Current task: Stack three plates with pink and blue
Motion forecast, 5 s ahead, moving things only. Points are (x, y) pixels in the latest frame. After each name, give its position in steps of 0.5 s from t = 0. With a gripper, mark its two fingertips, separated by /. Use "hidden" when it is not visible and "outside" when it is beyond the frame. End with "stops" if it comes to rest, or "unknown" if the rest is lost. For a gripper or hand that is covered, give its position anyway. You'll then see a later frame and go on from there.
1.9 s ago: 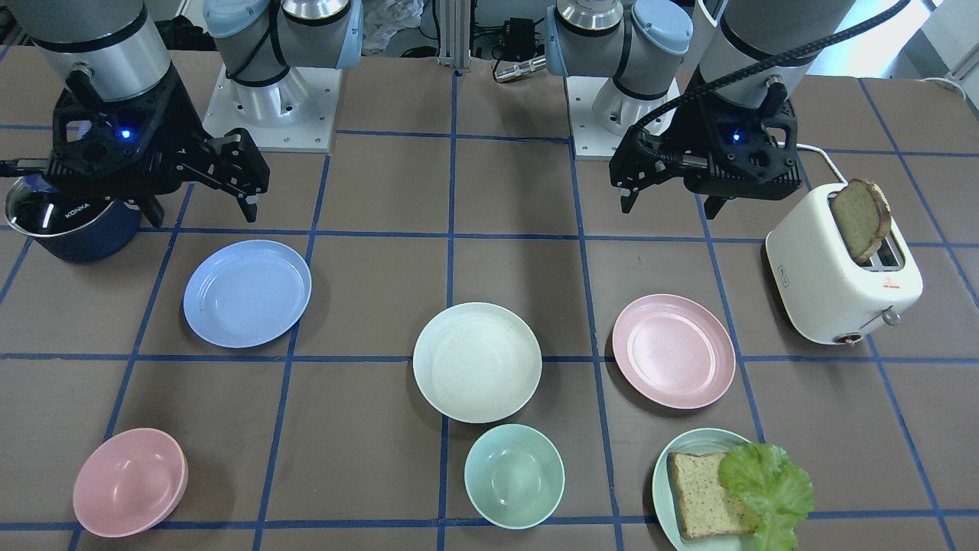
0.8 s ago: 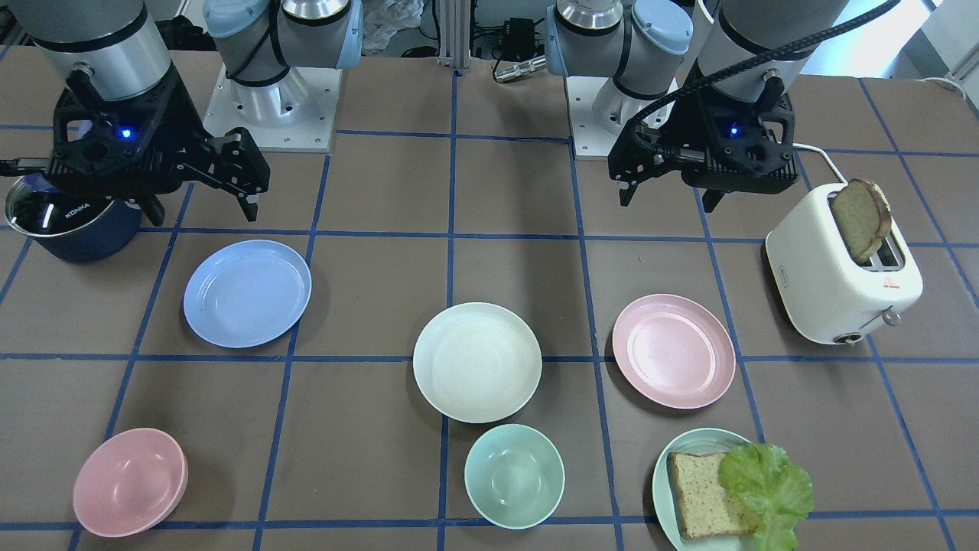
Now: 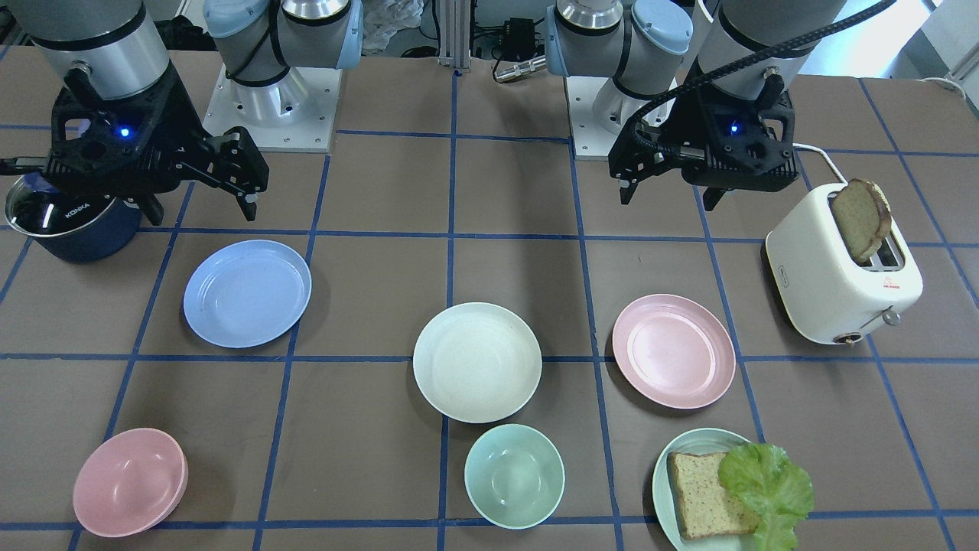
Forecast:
blue plate: (248, 292) (248, 292) (248, 292) (248, 292) (248, 292) (248, 292) (248, 292) (248, 292) (248, 294) (245, 298) (230, 303)
pink plate: (673, 350) (673, 350) (673, 350) (673, 350) (673, 350) (671, 352) (667, 354) (663, 356) (625, 353) (562, 347) (510, 342)
robot's left gripper: (703, 205)/(627, 199) (701, 205)/(626, 200) (695, 215)/(622, 210) (667, 266)/(602, 262) (640, 320)/(585, 318) (630, 342)/(584, 340) (613, 350)/(607, 349) (619, 350)/(615, 350) (577, 348)/(574, 348) (492, 341)/(489, 342) (434, 336)/(432, 337)
robot's right gripper: (250, 215)/(165, 219) (250, 215)/(166, 219) (250, 215)/(166, 219) (250, 223)/(169, 227) (233, 237)/(161, 239) (221, 274)/(159, 271) (220, 290)/(164, 285) (211, 296)/(159, 290) (213, 295)/(172, 291) (200, 296)/(194, 295) (180, 295)/(176, 295)

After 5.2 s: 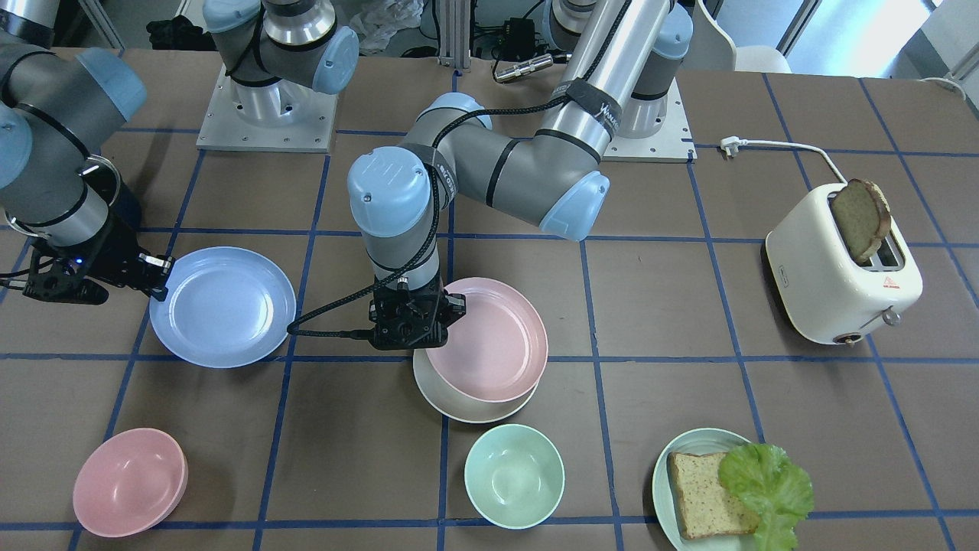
blue plate: (223, 306) (238, 312) (253, 317) (297, 321) (369, 323) (441, 325) (465, 334) (473, 346) (480, 357) stops
robot's left gripper: (428, 339)/(425, 339) (423, 351)/(418, 352) (445, 347)/(399, 349) (509, 323)/(442, 320) (603, 253)/(531, 248) (667, 203)/(592, 201) (682, 202)/(607, 202) stops
robot's right gripper: (165, 296)/(162, 296) (146, 300)/(142, 300) (161, 305)/(157, 305) (229, 306)/(226, 306) (300, 307)/(297, 307) (393, 311)/(390, 311) (408, 331)/(405, 331) (409, 345)/(404, 345) (362, 369)/(311, 364) (252, 331)/(181, 328) (238, 180)/(159, 180)

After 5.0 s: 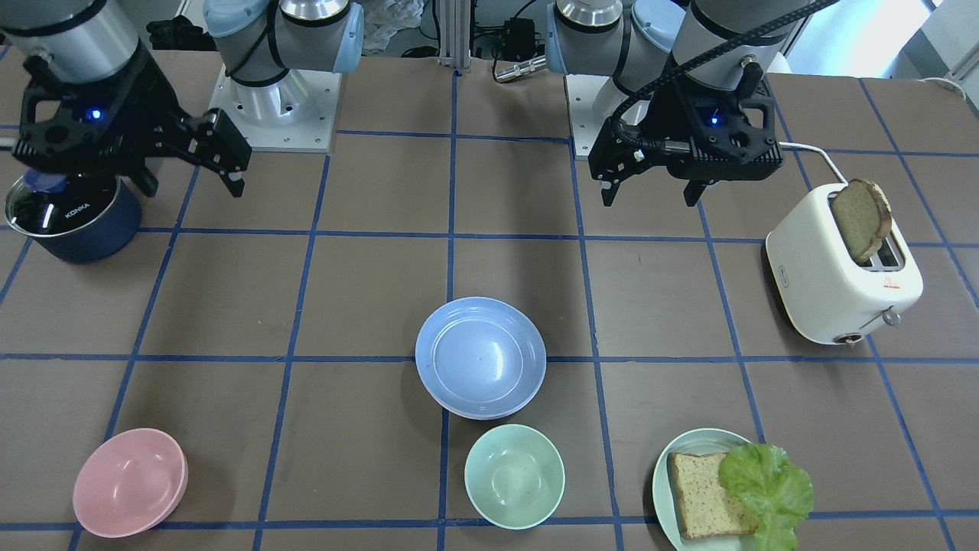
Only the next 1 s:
robot's right gripper: (237, 189)/(158, 188) (229, 162)/(142, 162) (231, 191)/(141, 191)

